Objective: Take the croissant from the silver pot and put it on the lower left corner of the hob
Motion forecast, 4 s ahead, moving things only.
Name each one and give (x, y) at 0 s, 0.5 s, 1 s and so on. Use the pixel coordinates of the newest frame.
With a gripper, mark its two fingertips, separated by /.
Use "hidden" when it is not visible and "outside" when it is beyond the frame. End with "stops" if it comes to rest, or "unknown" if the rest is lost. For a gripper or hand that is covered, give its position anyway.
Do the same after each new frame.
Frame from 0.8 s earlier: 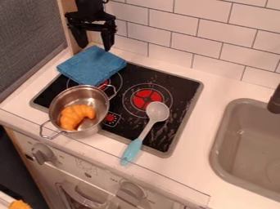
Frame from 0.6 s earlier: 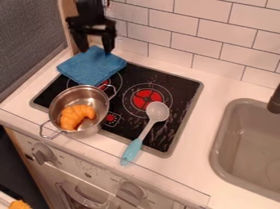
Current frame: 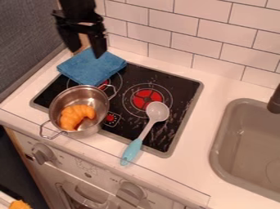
orange croissant: (76, 116) (76, 116) (77, 115) (79, 114) (77, 111) (59, 88) (45, 81) (48, 89) (50, 91)
black robot gripper: (75, 51)/(98, 58) (65, 91)/(85, 102) (72, 102)/(90, 117) (79, 104)/(94, 119) (77, 98)/(91, 110) (57, 73)/(73, 83) (43, 68)/(58, 77) (37, 74)/(56, 83) (38, 79)/(61, 88)

